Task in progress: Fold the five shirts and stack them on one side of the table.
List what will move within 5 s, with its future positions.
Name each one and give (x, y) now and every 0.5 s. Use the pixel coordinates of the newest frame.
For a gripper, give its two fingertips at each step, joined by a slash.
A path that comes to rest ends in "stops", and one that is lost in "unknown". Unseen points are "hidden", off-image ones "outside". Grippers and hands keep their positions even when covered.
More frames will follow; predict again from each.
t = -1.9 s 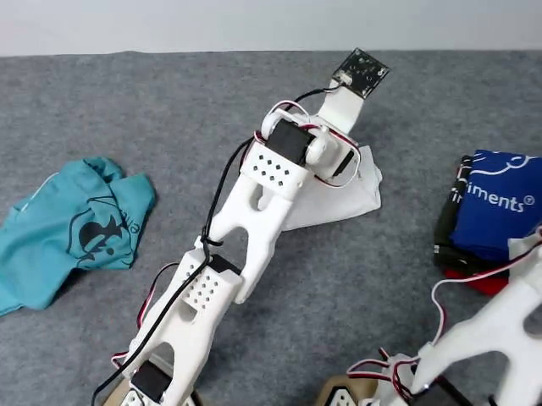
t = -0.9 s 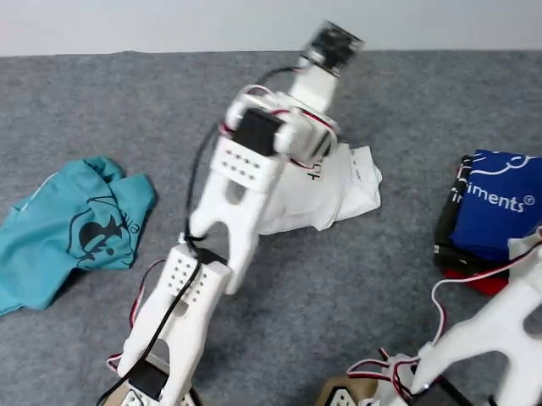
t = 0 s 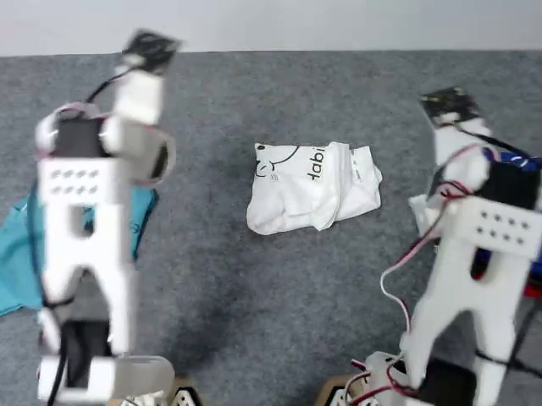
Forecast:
left gripper: (135, 189)/(150, 193) (69, 236)/(84, 236) (37, 265)/(50, 261) (31, 271)/(43, 266) (31, 271)/(43, 266) (32, 272)/(44, 267) (36, 274)/(48, 269) (36, 274)/(48, 269) (36, 274)/(48, 269) (36, 274)/(48, 269) (38, 280)/(51, 275)
right gripper: (445, 216)/(434, 217) (377, 182)/(366, 184) (344, 168)/(335, 172) (383, 166)/(375, 169) (378, 162)/(370, 165) (321, 173)/(313, 177) (325, 201)/(316, 203) (347, 210)/(339, 212) (337, 213)/(329, 216) (327, 216)/(319, 219) (354, 210)/(347, 214)

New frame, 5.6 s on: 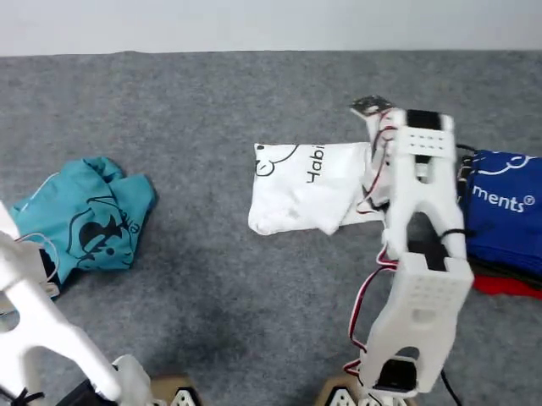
right gripper: (386, 203)/(379, 207) (373, 209)/(366, 213) (360, 214)/(352, 219) (347, 220)/(339, 224) (342, 226)/(335, 229) (351, 221)/(344, 225) (373, 209)/(366, 214) (397, 196)/(388, 201) (338, 203)/(329, 211) (303, 230)/(292, 239) (289, 233)/(280, 240)

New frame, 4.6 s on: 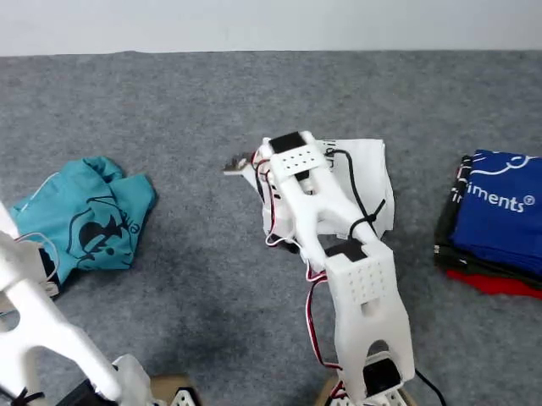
left gripper: (41, 287)/(53, 282) (41, 287)/(53, 282) (41, 287)/(53, 282) (41, 287)/(53, 282) (41, 287)/(53, 282) (46, 292)/(58, 287) (46, 292)/(58, 287) (46, 292)/(58, 287) (46, 292)/(58, 287) (46, 292)/(58, 287) (53, 287)/(66, 283)
right gripper: (298, 236)/(287, 245) (286, 232)/(279, 239) (281, 214)/(275, 220) (286, 173)/(277, 182) (274, 159)/(268, 164) (295, 147)/(286, 156) (357, 148)/(349, 156) (369, 140)/(362, 147) (370, 136)/(363, 142) (393, 152)/(383, 158) (390, 186)/(379, 191)

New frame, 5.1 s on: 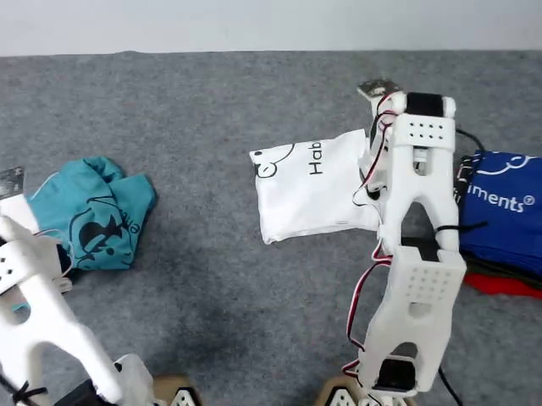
white printed shirt: (320, 185) (320, 186) (325, 184) (327, 183) (327, 184) (327, 185) (326, 197) (324, 213) (331, 238) (349, 246) (357, 216)
right gripper: (388, 194)/(377, 198) (366, 208)/(358, 212) (386, 198)/(377, 203) (389, 191)/(380, 196) (382, 185)/(372, 189) (374, 180)/(365, 183) (370, 189)/(362, 193) (366, 203)/(359, 208) (374, 226)/(369, 232) (391, 221)/(387, 227) (388, 173)/(382, 178)

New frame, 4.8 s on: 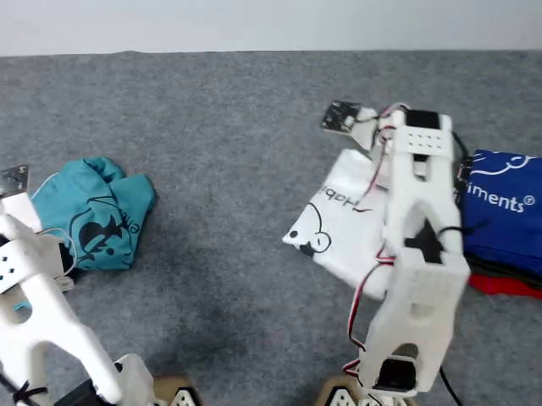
white printed shirt: (357, 222) (356, 208) (356, 208) (356, 208) (356, 208) (356, 208) (356, 208) (356, 209) (356, 210) (388, 193) (453, 179)
right gripper: (393, 178)/(389, 184) (380, 165)/(373, 171) (381, 183)/(363, 185) (383, 200)/(354, 199) (386, 208)/(354, 206) (390, 214)/(356, 211) (394, 219)/(357, 217) (385, 219)/(359, 218) (377, 219)/(360, 219) (412, 191)/(401, 191) (474, 175)/(463, 175)

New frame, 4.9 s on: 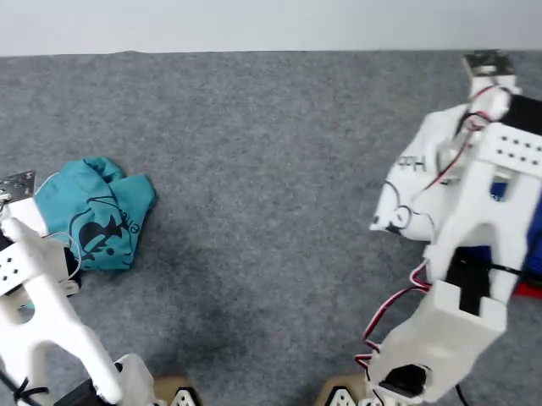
white printed shirt: (445, 178) (484, 183) (515, 191) (517, 197) (519, 203) (520, 208) stops
left gripper: (63, 290)/(75, 286) (63, 290)/(75, 286) (63, 290)/(75, 286) (63, 290)/(75, 286) (63, 290)/(75, 286) (63, 290)/(75, 286) (61, 288)/(74, 284) (55, 280)/(68, 276) (58, 239)/(72, 237) (85, 235)/(99, 238) (72, 237)/(95, 243)
right gripper: (466, 173)/(455, 173) (509, 182)/(498, 182) (540, 190)/(529, 190) (536, 195)/(522, 196) (532, 200)/(515, 201) (520, 205)/(501, 206) (488, 204)/(474, 205) (517, 190)/(501, 194) (504, 199)/(487, 204) (464, 258)/(448, 261) (449, 283)/(434, 285)

